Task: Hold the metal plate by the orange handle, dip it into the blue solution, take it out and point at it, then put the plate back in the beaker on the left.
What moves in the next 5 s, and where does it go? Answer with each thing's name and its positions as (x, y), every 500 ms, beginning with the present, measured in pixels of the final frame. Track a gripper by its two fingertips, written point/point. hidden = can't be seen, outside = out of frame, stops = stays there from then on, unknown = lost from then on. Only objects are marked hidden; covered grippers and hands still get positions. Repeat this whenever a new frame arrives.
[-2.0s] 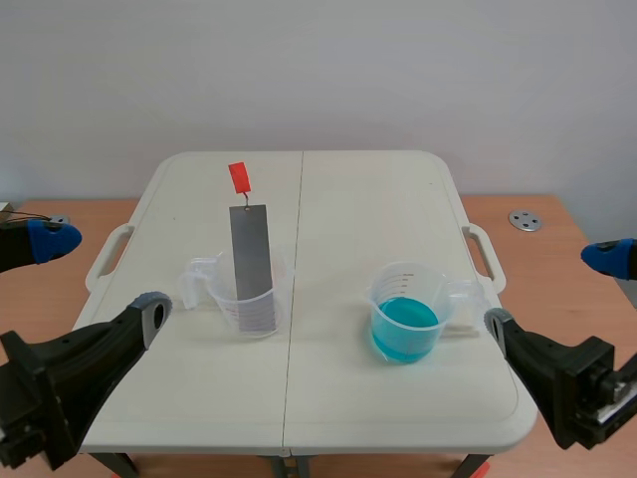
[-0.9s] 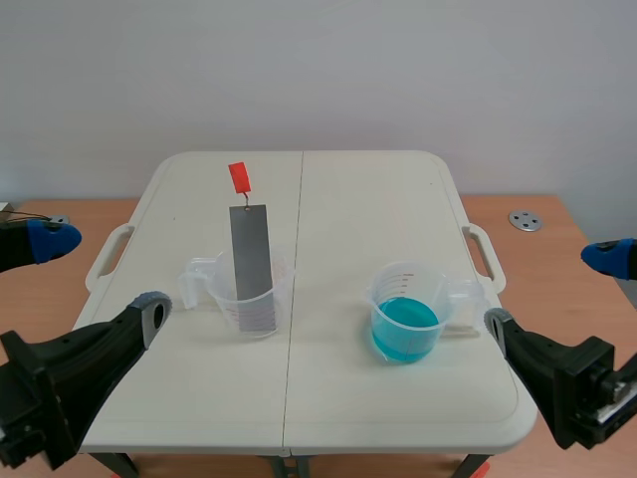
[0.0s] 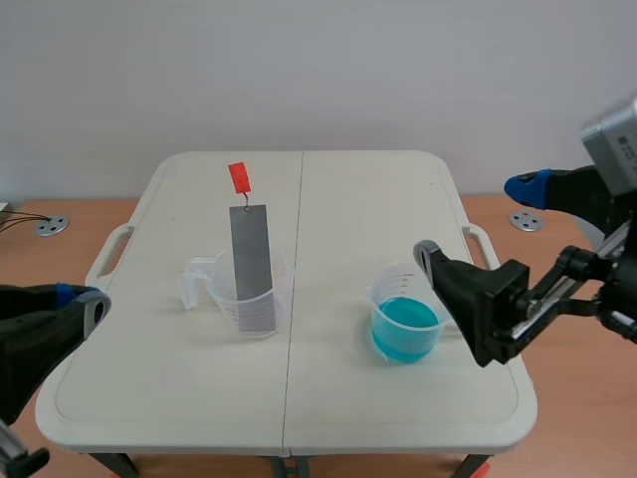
metal plate with orange handle: (252, 259) (252, 259) (252, 259) (252, 259) (252, 259) (252, 259) (252, 259) (247, 258) (242, 252) (231, 223) (216, 204)
robot's left gripper: (107, 306)/(107, 306) outside outside outside outside outside outside outside outside outside outside
robot's right gripper: (437, 247)/(520, 192) (359, 231)/(431, 187) (302, 207)/(370, 174) (229, 201)/(296, 170) (206, 177)/(273, 154) (198, 188)/(263, 167) (210, 188)/(247, 176) (223, 183)/(235, 179) (223, 178)/(224, 178) (212, 154)/(214, 153) (200, 129)/(202, 128)

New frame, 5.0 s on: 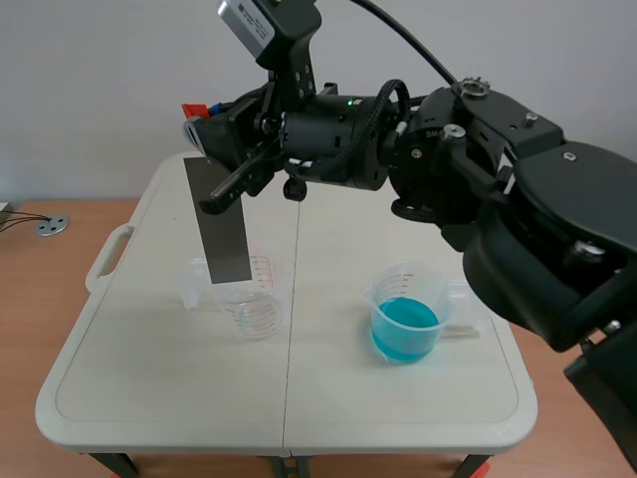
metal plate with orange handle: (216, 204) (245, 142) (323, 121) (385, 135) (433, 155) (437, 161) (441, 166) (445, 171) (445, 171) (445, 172) (442, 178)
robot's left gripper: outside outside outside outside (125, 282)/(125, 282) (236, 263)/(236, 263) (293, 274)/(293, 274) (347, 273)/(347, 273) (357, 264)/(357, 264) (340, 265)/(340, 265) (111, 276)/(111, 276)
robot's right gripper: (200, 129)/(202, 128) (227, 48)/(229, 47) (317, 15)/(320, 14) (408, 22)/(411, 20) (459, 58)/(462, 56) (466, 70)/(469, 68) (466, 70)/(469, 68) (466, 75)/(468, 73) stops

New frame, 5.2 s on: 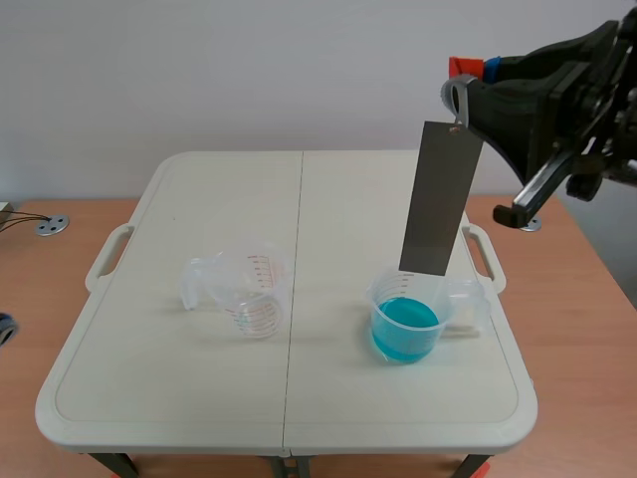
metal plate with orange handle: (440, 181) (438, 219) (431, 256) (423, 275) (419, 278) (419, 278) (419, 278) (419, 278) (419, 268) (418, 258) (421, 233)
robot's left gripper: (19, 325)/(19, 325) outside outside outside outside outside outside outside outside outside outside
robot's right gripper: (461, 89)/(463, 87) (451, 142)/(453, 141) (435, 190)/(437, 189) (428, 225)/(430, 224) (425, 225)/(426, 223) (425, 225)/(426, 223) (425, 225)/(426, 223) (425, 225)/(426, 223) (425, 225)/(426, 224) (429, 216)/(431, 215) (445, 143)/(447, 141)

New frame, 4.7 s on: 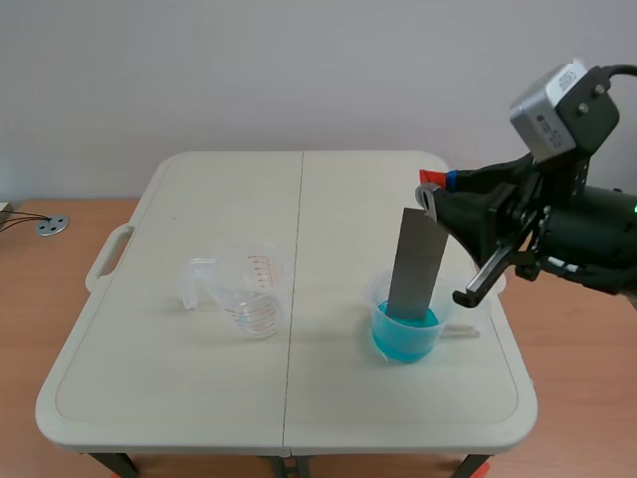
metal plate with orange handle: (418, 254) (423, 219) (429, 185) (432, 166) (437, 170) (437, 171) (435, 170) (435, 168) (436, 166) (437, 163) (399, 140)
robot's left gripper: outside outside outside (91, 323)/(91, 323) (243, 293)/(243, 293) (320, 280)/(320, 280) (345, 274)/(345, 274) (345, 273)/(345, 273) (269, 285)/(269, 285) (98, 333)/(98, 333) outside
robot's right gripper: (431, 190)/(433, 188) (445, 122)/(447, 120) (457, 70)/(459, 69) (456, 72)/(458, 70) (456, 76)/(458, 74) (456, 76)/(458, 74) (456, 76)/(458, 74) (456, 76)/(458, 74) (456, 76)/(458, 74) (456, 72)/(459, 70) (416, 36)/(418, 34)

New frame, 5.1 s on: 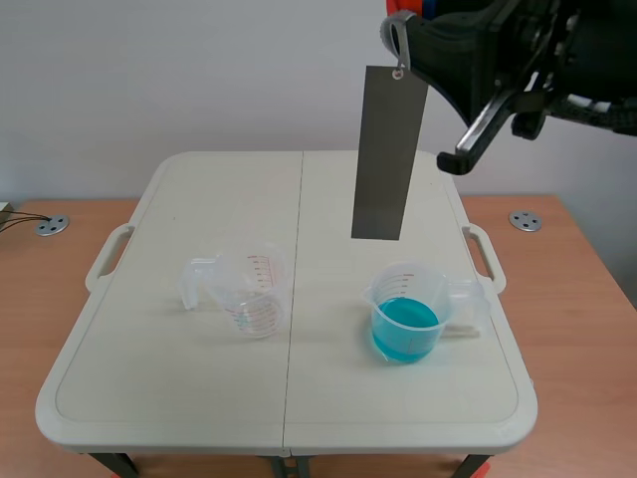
metal plate with orange handle: (389, 134) (317, 105) (284, 128) (250, 152) (224, 174) (229, 197) (239, 238) (248, 255) (253, 265) (258, 263) (266, 260)
robot's right gripper: (398, 26)/(400, 24) outside (227, 6)/(229, 4) (200, 55)/(203, 53) (206, 88)/(208, 86) (210, 115)/(212, 114) (225, 168)/(226, 167) (245, 196)/(246, 195) (242, 196)/(244, 195) (230, 203)/(257, 191) (224, 198)/(291, 176)

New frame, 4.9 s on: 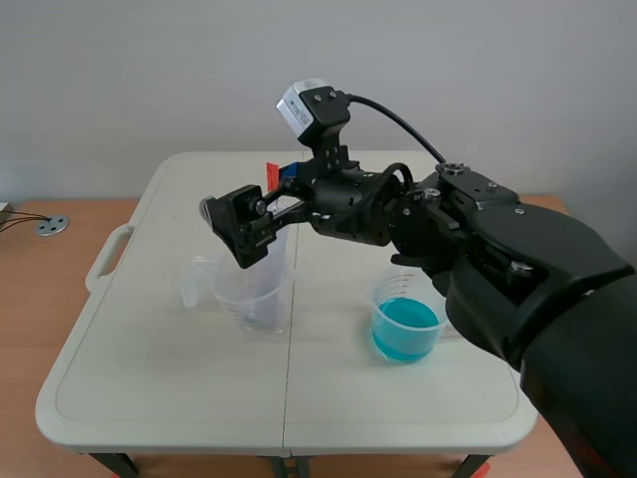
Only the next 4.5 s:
robot's left gripper: outside outside outside outside (13, 169)/(116, 249) (52, 179)/(158, 255) (59, 205)/(159, 278) (63, 241)/(155, 312) stops
robot's right gripper: (216, 202)/(282, 178) (278, 171)/(342, 145) (314, 179)/(386, 141) (375, 228)/(448, 180) (394, 267)/(478, 203) (422, 293)/(510, 227) stops

